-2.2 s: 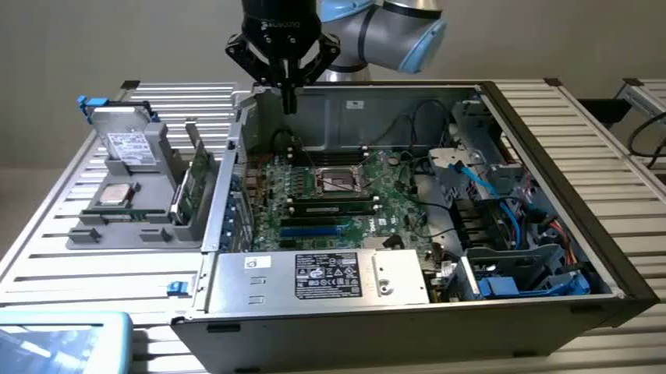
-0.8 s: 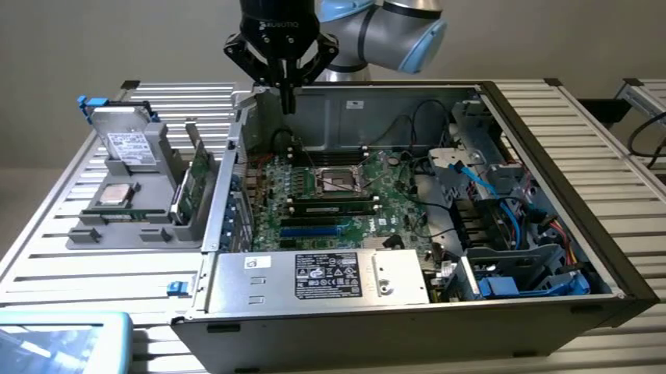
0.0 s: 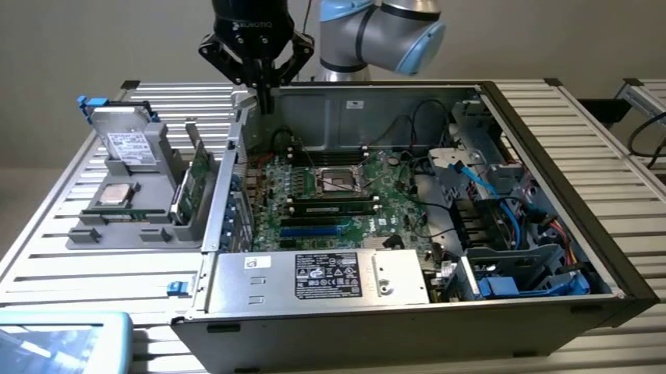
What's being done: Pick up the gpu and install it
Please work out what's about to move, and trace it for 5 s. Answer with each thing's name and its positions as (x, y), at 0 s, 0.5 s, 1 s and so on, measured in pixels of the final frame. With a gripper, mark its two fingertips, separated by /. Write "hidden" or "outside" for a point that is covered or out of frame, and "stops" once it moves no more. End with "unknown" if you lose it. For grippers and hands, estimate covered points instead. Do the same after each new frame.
gripper: (269, 109)/(268, 109) (254, 109)/(253, 109) (236, 110)/(235, 110) (219, 110)/(217, 110) (201, 111)/(200, 111) (184, 112)/(183, 112) (167, 113)/(166, 113) (153, 114)/(152, 114) (146, 114)/(145, 114) stops

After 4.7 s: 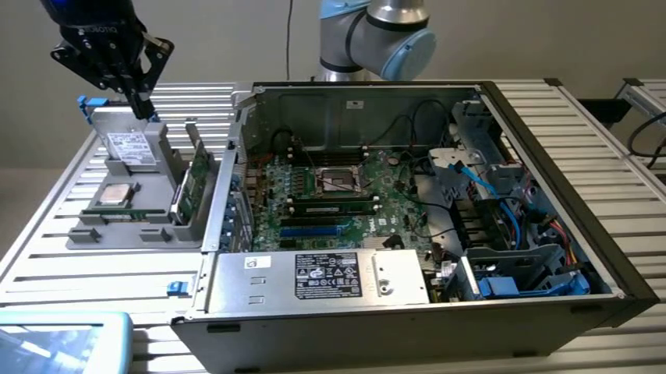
gripper: (146, 114)/(145, 114) (146, 114)/(145, 114) (147, 114)/(145, 114) (150, 117)/(148, 117) (152, 118)/(147, 118) (159, 119)/(141, 119) (166, 121)/(136, 121) (167, 126)/(137, 126) (168, 130)/(139, 130) (168, 132)/(140, 132) (170, 137)/(142, 137)

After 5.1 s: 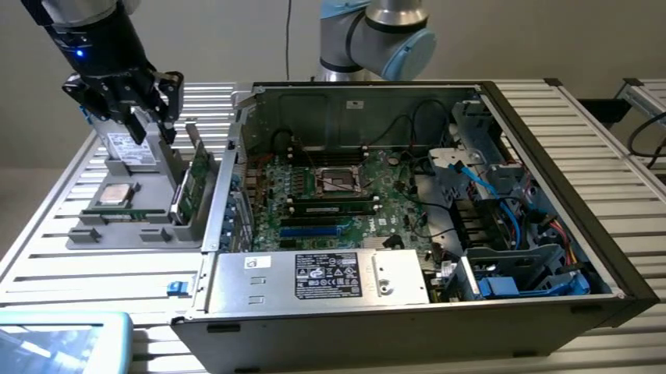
gripper: (170, 138)/(142, 138) (172, 143)/(145, 143) (175, 148)/(147, 148) (179, 153)/(152, 153) (184, 157)/(157, 157) (186, 161)/(159, 161) (186, 164)/(160, 164) (187, 167)/(161, 167) (188, 171)/(163, 171) (190, 172)/(165, 172) (192, 175)/(167, 175)

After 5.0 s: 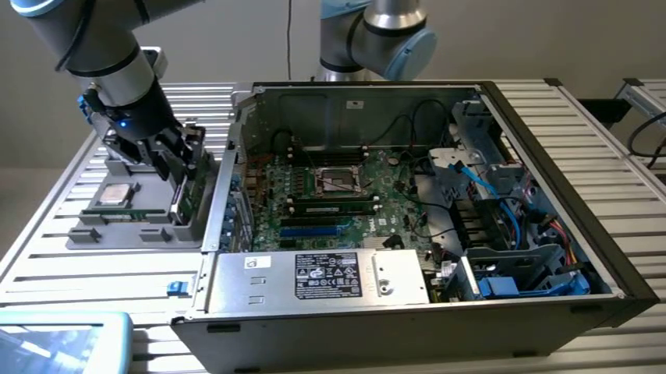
gripper: (192, 175)/(167, 175) (193, 178)/(169, 178) (194, 180)/(170, 180) (196, 182)/(172, 182) (197, 184)/(173, 184) stops

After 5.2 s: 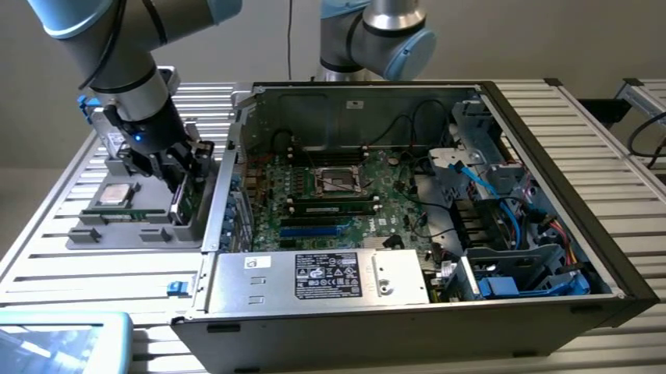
green graphics card: (191, 184) (191, 184) (189, 182) (186, 177) (184, 172) (182, 163) (180, 152) (179, 142) (177, 131) (181, 121) (192, 112)
gripper: (199, 188)/(175, 187) (195, 188)/(181, 188) (194, 188)/(183, 188) (192, 184)/(181, 184) (188, 174)/(177, 174) (184, 164)/(172, 164) (180, 153)/(168, 153) (178, 142)/(165, 141) (179, 129)/(166, 129) (182, 116)/(168, 116) (188, 101)/(174, 101)

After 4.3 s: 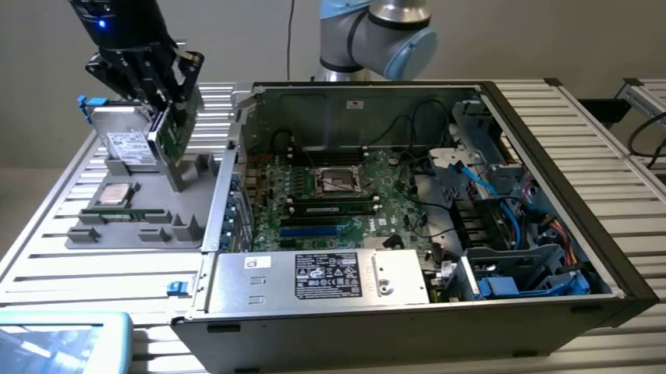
green graphics card: (176, 125) (188, 116) (199, 106) (211, 97) (223, 88) (240, 89) (257, 90) (275, 92) (293, 98) (311, 101) (322, 103)
gripper: (181, 121)/(167, 121) (185, 107)/(171, 107) (195, 92)/(181, 92) (210, 82)/(196, 82) (228, 82)/(214, 82) (246, 81)/(232, 81) (265, 81)/(250, 81) (282, 84)/(268, 84) (300, 87)/(286, 87) (317, 92)/(303, 92) (332, 96)/(318, 96)

